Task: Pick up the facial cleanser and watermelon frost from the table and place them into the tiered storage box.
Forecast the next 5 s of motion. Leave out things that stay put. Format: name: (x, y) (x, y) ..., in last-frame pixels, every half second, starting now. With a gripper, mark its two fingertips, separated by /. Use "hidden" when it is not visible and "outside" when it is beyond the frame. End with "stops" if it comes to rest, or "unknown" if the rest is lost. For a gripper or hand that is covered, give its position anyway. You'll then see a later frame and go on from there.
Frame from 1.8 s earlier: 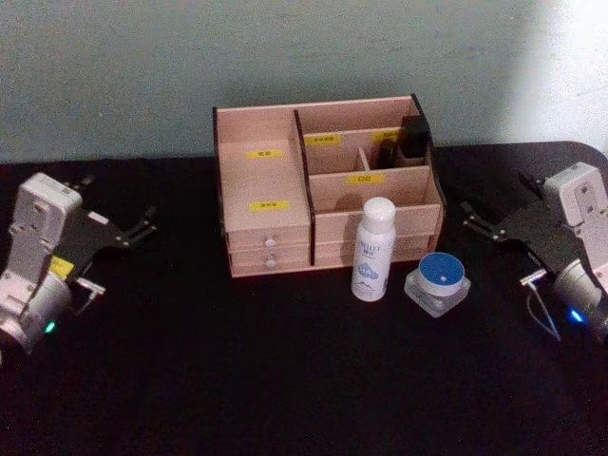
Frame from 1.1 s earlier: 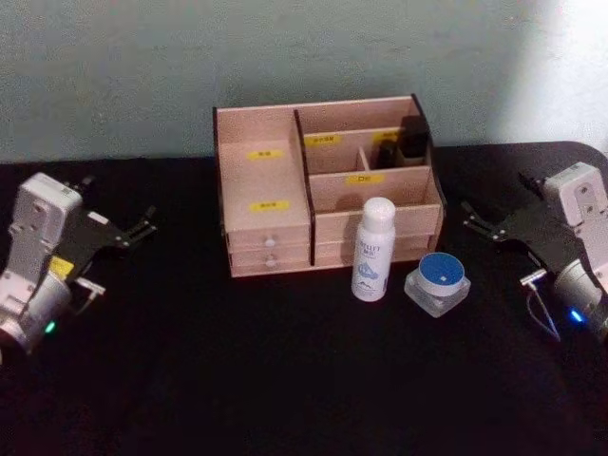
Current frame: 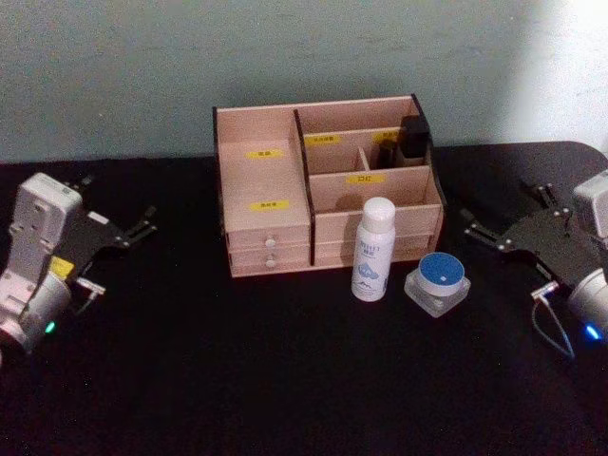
robot's right gripper: (467, 212)/(523, 180) (426, 241)/(477, 203) (398, 257)/(445, 218) (378, 262)/(423, 225) (368, 255)/(412, 220) (357, 252)/(401, 217) (354, 250)/(398, 217) (353, 251)/(396, 219) (349, 252)/(392, 219) (349, 252)/(392, 219) (355, 246)/(385, 223)

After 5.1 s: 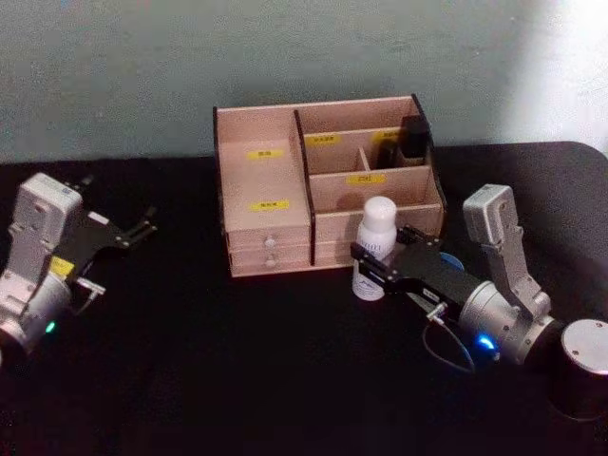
white spray bottle: (374, 249) (374, 249) (376, 237) (378, 215) (373, 160) (366, 127) (361, 118) (357, 112) (353, 114) (348, 124) (345, 131)
robot's right gripper: (357, 244)/(383, 225) (357, 244)/(383, 225) (358, 243)/(383, 223) (361, 207)/(387, 189) (361, 138)/(389, 122) (348, 117)/(376, 101) (343, 104)/(371, 90) (342, 103)/(370, 90) (337, 105)/(365, 92) (332, 115)/(359, 102) (329, 125)/(356, 112)

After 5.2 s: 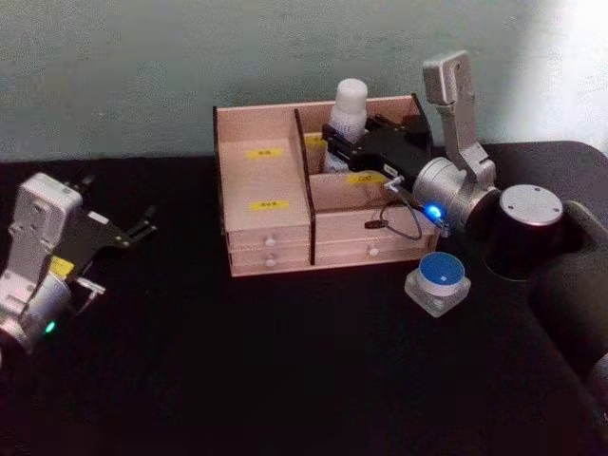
robot's right gripper: (329, 127)/(355, 114) (330, 129)/(357, 117) (330, 130)/(357, 117) (322, 134)/(366, 113) (322, 132)/(367, 111) (342, 130)/(389, 103) (395, 177)/(443, 145) (430, 245)/(477, 212) (437, 276)/(483, 244) (434, 287)/(478, 258) (430, 288)/(474, 259)

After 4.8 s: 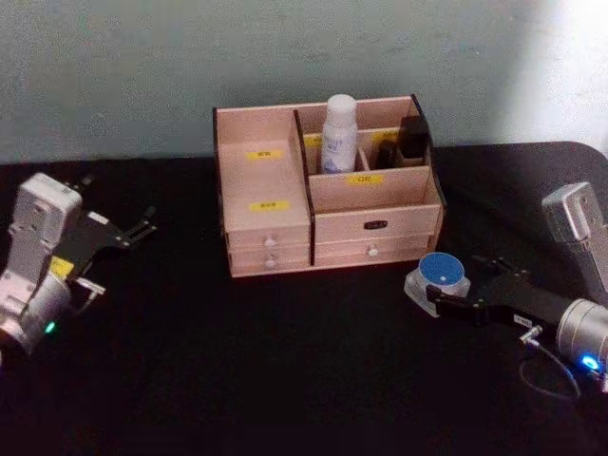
robot's right gripper: (432, 289)/(475, 260) (428, 289)/(471, 260) (424, 288)/(467, 259) (424, 289)/(466, 260) (424, 288)/(466, 260) (424, 289)/(467, 260) (424, 288)/(467, 260) (428, 285)/(461, 263) (430, 284)/(459, 264) (430, 284)/(459, 264) (423, 282)/(451, 262)

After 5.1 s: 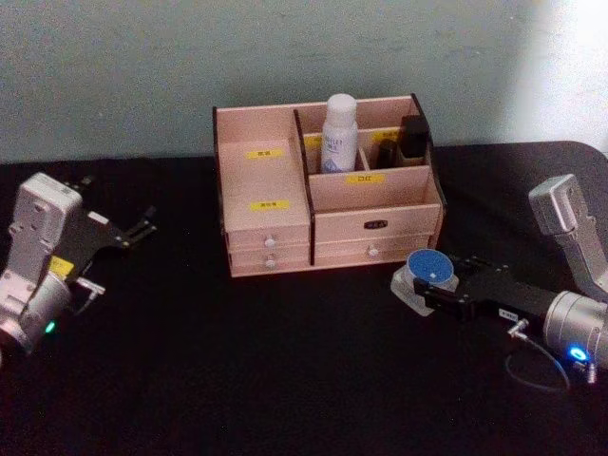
clear cream jar with blue lid: (425, 281) (383, 257) (344, 235) (308, 215) (286, 199) (274, 188) (269, 183) stops
robot's right gripper: (420, 281)/(448, 260) (382, 260)/(408, 235) (340, 237)/(364, 209) (303, 216)/(328, 187) (280, 199)/(304, 172) (265, 186)/(289, 162) (261, 182)/(286, 159) (262, 179)/(287, 157) (262, 180)/(288, 158) (259, 185)/(293, 156) (258, 186)/(294, 155)

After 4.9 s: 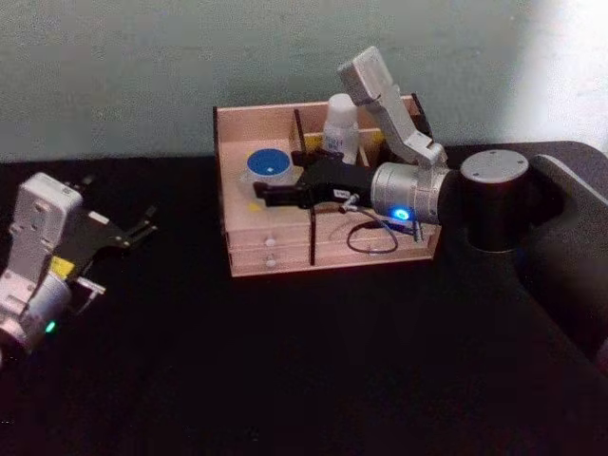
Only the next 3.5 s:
robot's right gripper: (258, 186)/(294, 155) (258, 179)/(295, 147) (292, 184)/(328, 147) (417, 205)/(460, 177) (520, 184)/(577, 170) (504, 211)/(560, 198) stops

